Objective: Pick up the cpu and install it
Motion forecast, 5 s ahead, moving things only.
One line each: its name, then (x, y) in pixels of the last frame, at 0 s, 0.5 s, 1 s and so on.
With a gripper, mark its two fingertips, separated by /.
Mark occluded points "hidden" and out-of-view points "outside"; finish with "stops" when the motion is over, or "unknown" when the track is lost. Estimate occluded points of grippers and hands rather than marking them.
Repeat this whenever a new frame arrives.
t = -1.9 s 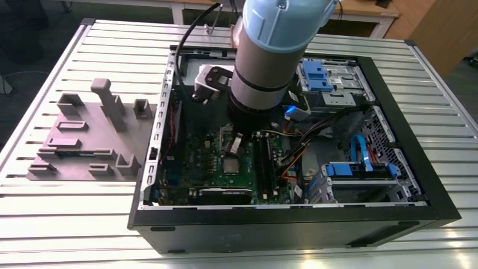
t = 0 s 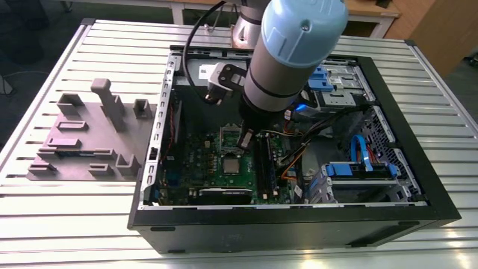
gripper: (248, 138)/(248, 139) (250, 137)/(250, 137) (253, 134)/(253, 134) (253, 130)/(253, 130) stops

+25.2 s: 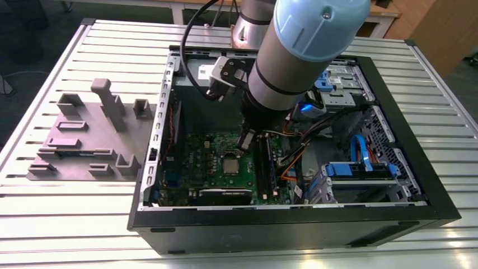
metal CPU socket retention plate: (231, 153) (231, 157) (231, 160) (231, 163) (231, 167) stops
gripper: (247, 139)/(247, 139) (247, 139)/(247, 140) (247, 140)/(247, 140) (245, 140)/(244, 140) (238, 141)/(238, 141) (238, 145)/(238, 145) stops

